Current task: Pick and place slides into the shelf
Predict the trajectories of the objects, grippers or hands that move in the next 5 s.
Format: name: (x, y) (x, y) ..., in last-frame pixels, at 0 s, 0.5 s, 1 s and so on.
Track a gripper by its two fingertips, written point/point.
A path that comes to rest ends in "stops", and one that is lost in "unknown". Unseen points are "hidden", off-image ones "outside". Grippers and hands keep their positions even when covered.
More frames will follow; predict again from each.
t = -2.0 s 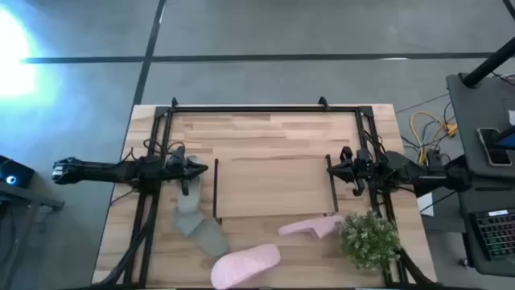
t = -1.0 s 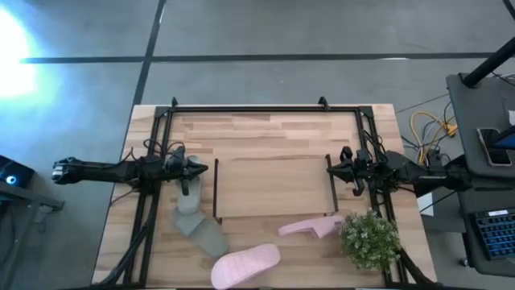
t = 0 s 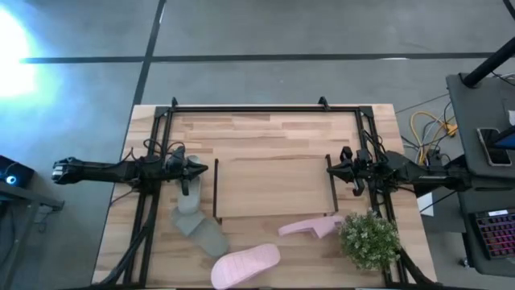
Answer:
robot's left gripper: (208, 169)/(208, 169) (208, 169)/(208, 169) (208, 168)/(208, 168) (204, 155)/(204, 155) (206, 155)/(206, 155) (191, 152)/(191, 152) (233, 189)/(233, 189) (229, 229)/(229, 229) (220, 243)/(220, 243) (211, 256)/(211, 256) (198, 267)/(198, 267)
robot's right gripper: (326, 170)/(326, 170) (342, 148)/(342, 148) (353, 135)/(353, 135) (351, 145)/(351, 145) (305, 164)/(305, 164) (303, 170)/(303, 170) (314, 188)/(314, 188) (318, 201)/(318, 201) (320, 223)/(320, 223) (317, 253)/(317, 253) (318, 283)/(318, 283)

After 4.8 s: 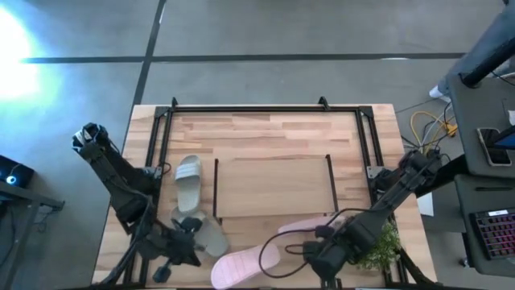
robot's left gripper: (200, 267)/(200, 267) (201, 267)/(201, 267) (210, 256)/(210, 256) (213, 239)/(213, 239) (208, 238)/(208, 238) (196, 235)/(196, 235) (196, 234)/(196, 234) (195, 236)/(195, 236) (194, 256)/(194, 256) stops
robot's right gripper: (318, 271)/(318, 271) (320, 281)/(320, 281) (321, 257)/(321, 257) (315, 258)/(315, 258) (309, 255)/(310, 254) (307, 249)/(313, 243) (301, 257)/(307, 252) (298, 262)/(305, 259) (303, 262)/(307, 259) (306, 249)/(312, 244) (324, 242)/(329, 238)

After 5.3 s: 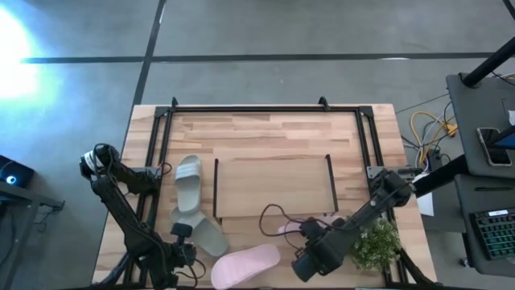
pink slide sandal: (313, 226) (313, 226) (313, 226) (313, 226) (313, 226) (313, 227) (313, 227) (312, 231) (309, 240) (255, 230) (244, 222)
robot's left gripper: (191, 258)/(191, 258) (191, 258)/(191, 258) (191, 258)/(191, 258) (195, 255)/(195, 255) (198, 253)/(198, 253) (198, 253)/(198, 253) (199, 252)/(199, 252) (199, 252)/(199, 252) (199, 252)/(199, 252) (199, 253)/(199, 253) (210, 257)/(210, 257)
robot's right gripper: (318, 242)/(324, 238) (312, 243)/(318, 239) (289, 253)/(291, 245) (293, 243)/(291, 234) (289, 241)/(286, 228) (287, 234)/(285, 222) (290, 232)/(288, 221) (292, 232)/(292, 229) (274, 241)/(274, 238) (249, 216)/(251, 213) (252, 198)/(255, 198)

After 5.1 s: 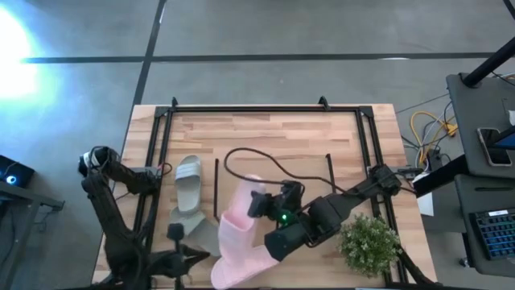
pink slide sandal: (241, 220) (240, 191) (241, 175) (246, 160) (250, 149) (246, 150) (242, 154) (244, 158) (246, 164) (245, 177) (245, 197)
robot's left gripper: (209, 255)/(209, 255) (196, 255)/(196, 255) (211, 224)/(211, 224) (206, 192)/(208, 195) (209, 180)/(214, 186) (214, 165)/(218, 172) (215, 165)/(218, 170) (219, 170)/(219, 171) (219, 170)/(219, 171) (221, 203)/(221, 203) (220, 200)/(220, 200)
robot's right gripper: (253, 191)/(256, 191) (261, 165)/(263, 167) (261, 153)/(263, 155) (273, 138)/(275, 140) (274, 127)/(276, 129) (269, 130)/(271, 132) (263, 133)/(265, 135) (263, 142)/(267, 143) (287, 164)/(296, 164) (275, 175)/(283, 173) (252, 192)/(260, 190)

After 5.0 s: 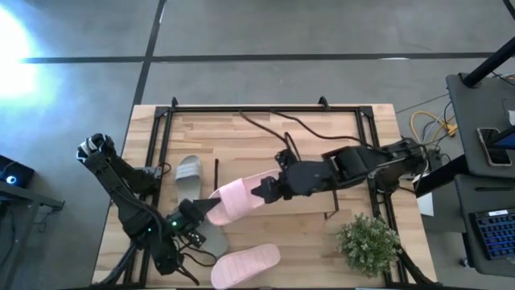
pink slide sandal: (245, 197) (248, 202) (252, 196) (268, 177) (276, 168) (273, 178) (274, 185) (276, 186) stops
robot's left gripper: (220, 200)/(220, 200) (224, 205)/(224, 205) (222, 199)/(222, 202) (214, 189)/(218, 195) (213, 192)/(218, 198) (211, 196)/(216, 203) (217, 200)/(220, 208) (222, 188)/(226, 196) (238, 187)/(240, 197) (239, 192)/(239, 192) (240, 185)/(240, 185)
robot's right gripper: (252, 192)/(260, 190) (240, 202)/(247, 200) (244, 200)/(244, 200) (262, 170)/(262, 170) (273, 162)/(273, 162) (271, 173)/(272, 173) (268, 179)/(268, 179) (266, 180)/(271, 182) (279, 178)/(288, 178) (306, 173)/(306, 173) (310, 167)/(310, 167)

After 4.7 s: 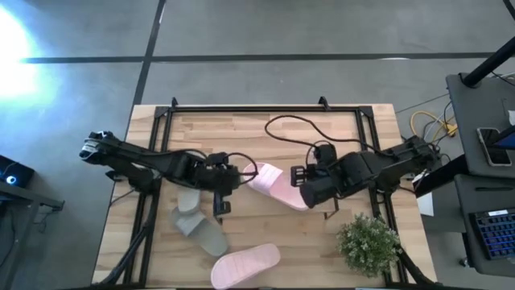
pink slide sandal: (276, 186) (279, 186) (284, 185) (284, 188) (283, 190) (284, 192) (289, 192) (290, 192) (288, 189) (286, 186) (286, 185)
robot's left gripper: (238, 186)/(238, 186) (243, 188)/(243, 188) (254, 178)/(254, 178) (263, 173)/(263, 173) (261, 164)/(261, 164) (264, 179)/(264, 179) (274, 178)/(274, 178) (264, 177)/(264, 177) (267, 176)/(267, 176) (270, 172)/(270, 172) (273, 167)/(273, 167)
robot's right gripper: (307, 170)/(307, 170) (313, 168)/(313, 168) (311, 181)/(312, 181) (299, 196)/(299, 196) (307, 194)/(307, 194) (312, 180)/(313, 180) (315, 179)/(315, 179) (305, 196)/(306, 196) (302, 187)/(302, 187) (301, 183)/(301, 183) (308, 180)/(309, 180)

